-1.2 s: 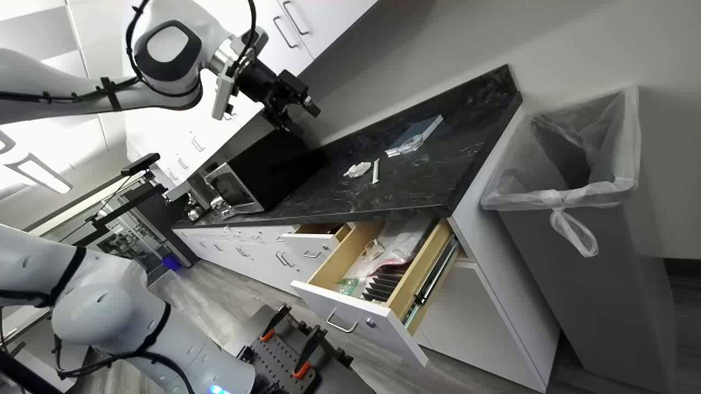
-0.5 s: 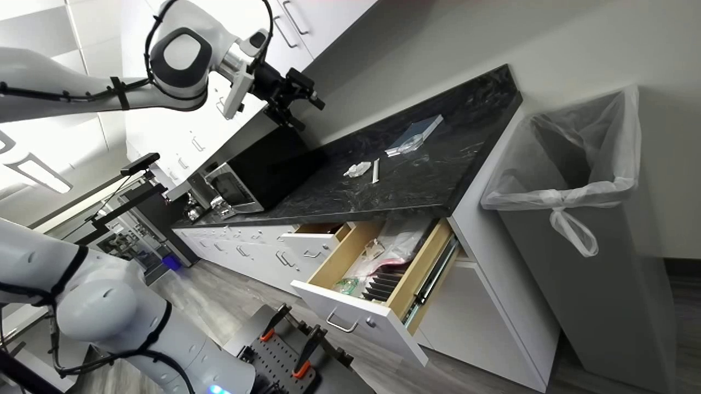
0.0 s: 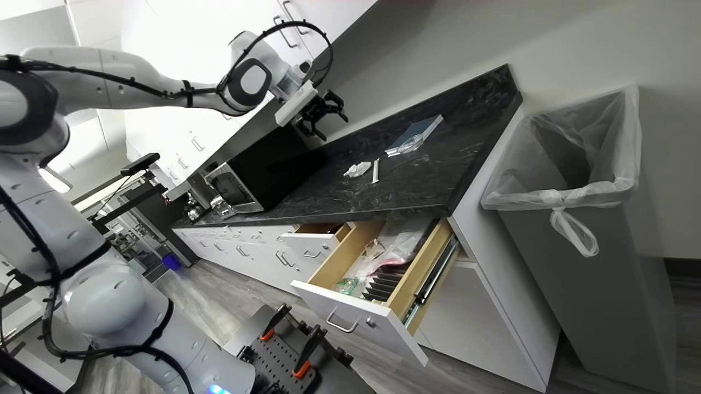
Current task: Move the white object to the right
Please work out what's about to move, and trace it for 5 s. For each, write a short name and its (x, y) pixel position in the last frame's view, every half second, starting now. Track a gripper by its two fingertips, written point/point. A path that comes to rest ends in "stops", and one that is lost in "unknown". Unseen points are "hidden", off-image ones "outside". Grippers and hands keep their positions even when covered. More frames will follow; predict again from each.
long thin white stick: (376, 171) (376, 171) (376, 171) (376, 171) (376, 171) (376, 171) (376, 170) (377, 165) (365, 164) (353, 168) (359, 167)
gripper: (347, 120)/(327, 138) (362, 128)/(342, 145) (365, 136)/(346, 151) (375, 150)/(357, 163) (383, 157)/(365, 169) (386, 161)/(369, 172) (383, 166)/(375, 170) (379, 166)/(379, 167) (364, 159)/(364, 159) (351, 169)/(351, 170) (356, 171)/(356, 171)

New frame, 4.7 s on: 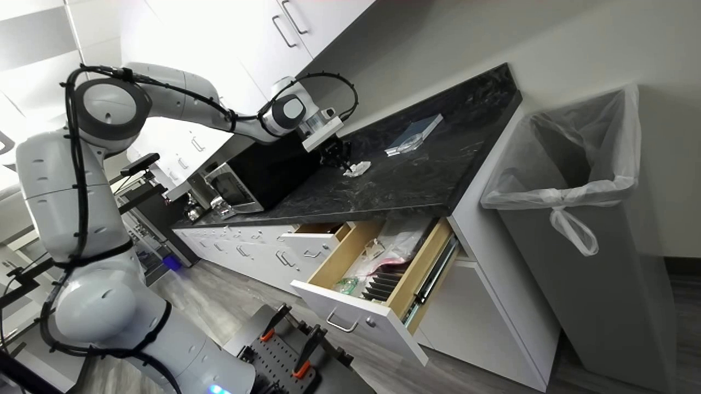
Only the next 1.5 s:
long thin white stick: (352, 169) (365, 165) (387, 163) (397, 171)
gripper: (351, 172)/(351, 172) (366, 167)/(366, 167) (389, 159)/(389, 159) (395, 174)/(395, 174)

